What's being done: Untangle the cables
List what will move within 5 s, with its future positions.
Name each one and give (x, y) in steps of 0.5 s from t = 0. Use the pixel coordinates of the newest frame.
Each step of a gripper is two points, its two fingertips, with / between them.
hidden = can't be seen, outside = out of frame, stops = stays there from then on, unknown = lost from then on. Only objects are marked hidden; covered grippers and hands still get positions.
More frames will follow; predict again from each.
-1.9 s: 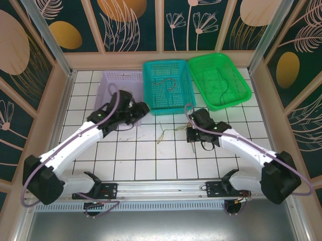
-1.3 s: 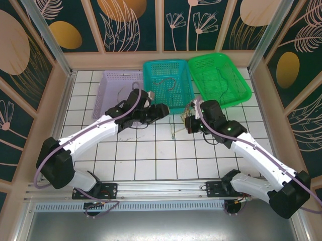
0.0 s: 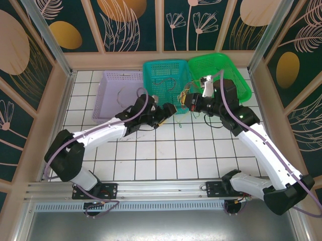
long yellow-green cable: (183, 101) (187, 102) (180, 113) (180, 120) (187, 122) (185, 125) (190, 133) (192, 139) (192, 143) stops
red cable: (189, 98) (194, 98) (185, 122) (188, 134) (204, 134) (207, 136) (209, 140) (209, 140) (208, 141) (209, 142) (210, 144)
dark green cable: (191, 97) (197, 98) (175, 120) (172, 134) (187, 137) (188, 136) (192, 140) (195, 142) (196, 144) (198, 144) (200, 142)
short yellow-green cable: (186, 98) (192, 98) (183, 118) (183, 129) (193, 130) (194, 130) (198, 137) (200, 141) (200, 142) stops
robot's left gripper: (166, 119)/(175, 111) (176, 121)/(177, 120) (162, 101)/(163, 100) (174, 105)/(175, 105) (179, 107)/(179, 106) (177, 114)/(177, 114) (183, 127)/(183, 127) (182, 137)/(183, 138) (183, 140)/(183, 140) (181, 140)/(181, 140) (175, 140)/(176, 141)
robot's right gripper: (184, 99)/(184, 99) (187, 100)/(187, 100) (201, 120)/(206, 123) (199, 122)/(205, 128) (195, 114)/(196, 123) (193, 117)/(193, 124) (198, 124)/(199, 130) (202, 135)/(204, 140) (202, 145)/(202, 147) (203, 139)/(205, 147) (209, 130)/(216, 137)

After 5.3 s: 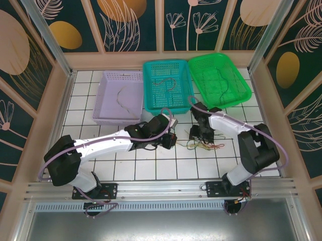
long yellow-green cable: (194, 145) (190, 145) (183, 135) (168, 133) (137, 124) (126, 103) (160, 93) (171, 102) (177, 111) (176, 120) (175, 122)
red cable: (210, 146) (204, 148) (214, 143) (222, 141) (224, 143) (220, 141) (217, 138) stops
dark green cable: (201, 142) (197, 144) (214, 139) (225, 138) (225, 138) (221, 136) stops
short yellow-green cable: (203, 145) (199, 147) (203, 140) (205, 138) (205, 140) (204, 137) (204, 133) stops
robot's left gripper: (175, 140)/(175, 140) (171, 135)/(172, 135) (144, 121)/(145, 121) (114, 113)/(115, 113) (76, 112)/(77, 112) (101, 83)/(102, 83) (142, 75)/(142, 75) (155, 80)/(155, 80) (161, 87)/(161, 87) (165, 99)/(166, 99) (167, 101)/(168, 101)
robot's right gripper: (194, 139)/(206, 141) (193, 143)/(199, 144) (214, 133)/(214, 133) (225, 135)/(225, 135) (236, 140)/(236, 140) (217, 129)/(222, 133) (207, 104)/(215, 110) (196, 110)/(202, 115) (196, 96)/(203, 101) (185, 115)/(193, 118) (179, 130)/(187, 133)

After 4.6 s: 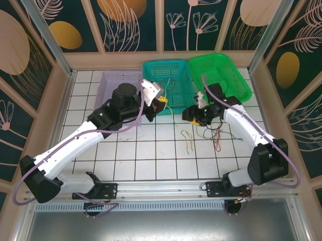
long yellow-green cable: (176, 122) (175, 123) (176, 121) (178, 114) (179, 110) (175, 107) (171, 102) (167, 97) (166, 94) (161, 97) (163, 99)
robot's left gripper: (166, 100)/(166, 101) (167, 101)/(168, 102) (165, 99)/(165, 99) (171, 87)/(172, 87) (174, 91)/(174, 91) (169, 74)/(170, 73) (166, 74)/(166, 74) (154, 63)/(154, 63) (151, 70)/(152, 70) (148, 69)/(148, 69) (151, 71)/(151, 70)
robot's right gripper: (182, 119)/(190, 122) (178, 132)/(186, 134) (186, 116)/(194, 118) (177, 111)/(187, 104) (175, 101)/(177, 99) (166, 98)/(166, 98) (160, 104)/(160, 104) (159, 102)/(170, 92) (153, 92)/(165, 84) (160, 78)/(161, 78) (159, 83)/(160, 82)

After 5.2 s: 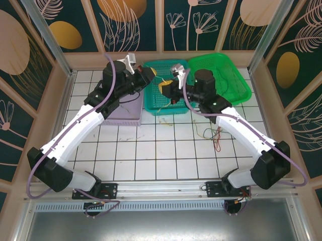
long yellow-green cable: (165, 99) (163, 108) (163, 106) (167, 95) (172, 81) (177, 67) (175, 69) (173, 71) (172, 74) (172, 77) (176, 75)
robot's left gripper: (153, 71)/(153, 71) (157, 72)/(158, 72) (163, 72)/(163, 72) (125, 44)/(131, 42) (129, 94)/(132, 87) (145, 99)/(144, 93) (151, 94)/(148, 86) (151, 88)/(148, 81) (150, 86)/(147, 80) (146, 80)/(146, 80) (143, 88)/(143, 88)
robot's right gripper: (159, 86)/(160, 86) (157, 97)/(157, 96) (157, 100)/(157, 100) (160, 90)/(160, 90) (173, 64)/(173, 64) (188, 45)/(188, 46) (189, 47)/(189, 47) (190, 53)/(190, 53) (191, 60)/(190, 60) (191, 63)/(191, 64) (200, 57)/(200, 57)

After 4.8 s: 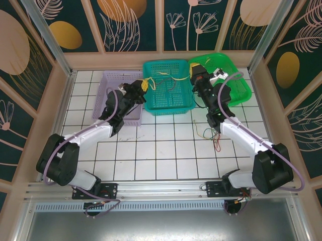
long yellow-green cable: (173, 78) (180, 72) (181, 78) (181, 75) (182, 78) (189, 70) (173, 73) (167, 77) (162, 85) (154, 90) (146, 91)
robot's left gripper: (145, 81)/(145, 80) (138, 103)/(138, 103) (127, 121)/(127, 121) (111, 99)/(111, 99) (104, 77)/(105, 77) (111, 80)/(119, 69) (144, 73)/(152, 65) (143, 75)/(156, 80) (156, 80)/(166, 88) (160, 78)/(161, 78) (147, 62)/(148, 62)
robot's right gripper: (193, 64)/(192, 64) (216, 44)/(216, 44) (220, 37)/(220, 37) (220, 44)/(220, 45) (208, 64)/(208, 64) (207, 42)/(207, 42) (191, 44)/(192, 44) (181, 45)/(181, 45) (174, 54)/(174, 54) (174, 47)/(180, 52) (174, 77)/(179, 85)

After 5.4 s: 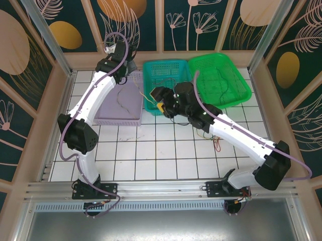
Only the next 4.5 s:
long yellow-green cable: (139, 90) (138, 93) (137, 100) (131, 103) (130, 104) (131, 105) (132, 105) (131, 107) (130, 109) (126, 111)
robot's left gripper: (125, 67)/(125, 66) (130, 79)/(131, 79) (130, 100)/(130, 99) (118, 111)/(129, 105) (124, 95)/(134, 93) (123, 97)/(134, 98) (121, 97)/(133, 96) (134, 94)/(146, 96) (119, 88)/(134, 88) (107, 109)/(122, 106)
robot's right gripper: (152, 94)/(158, 104) (153, 92)/(153, 95) (146, 79)/(146, 79) (135, 82)/(136, 83) (136, 86)/(136, 86) (134, 90)/(138, 92) (141, 81)/(151, 85) (154, 65)/(165, 69) (166, 70)/(178, 75) (176, 83)/(187, 87)

